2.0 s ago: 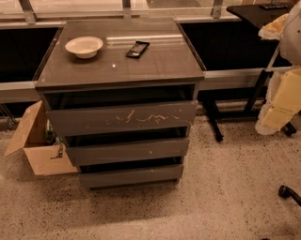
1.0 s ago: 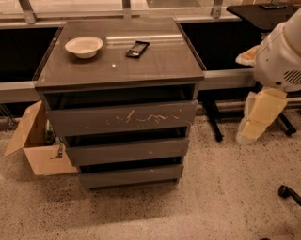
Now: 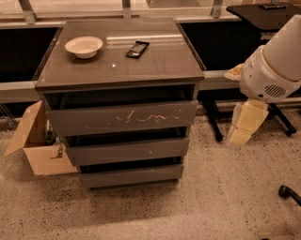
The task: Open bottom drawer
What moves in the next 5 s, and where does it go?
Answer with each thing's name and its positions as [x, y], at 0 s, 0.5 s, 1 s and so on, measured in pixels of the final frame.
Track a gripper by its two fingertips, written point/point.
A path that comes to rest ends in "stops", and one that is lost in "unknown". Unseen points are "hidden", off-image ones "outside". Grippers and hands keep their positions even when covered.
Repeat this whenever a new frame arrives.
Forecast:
robot gripper: [225, 75]/[232, 146] [208, 95]/[220, 163] [188, 118]/[205, 182] [182, 132]/[198, 193] [177, 138]/[193, 195] [169, 148]/[186, 200] [161, 158]/[180, 205] [158, 166]/[175, 210] [160, 168]/[175, 210] [165, 169]/[179, 207] [168, 166]/[180, 202]

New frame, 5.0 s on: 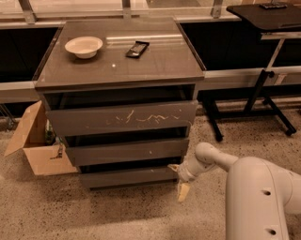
gray drawer: [131, 174] [131, 174] [131, 174] [131, 174] [131, 174] [131, 174] [131, 175] [131, 179] [132, 183] [132, 184] [132, 187]
robot gripper: [168, 166]/[180, 202] [167, 166]/[179, 201] [166, 165]/[177, 199] [164, 164]/[174, 197] [162, 162]/[170, 195] [160, 162]/[166, 192] [158, 165]/[160, 187] [156, 174]/[158, 184] [155, 184]/[157, 189] [153, 184]/[156, 190] [154, 190]/[156, 195]

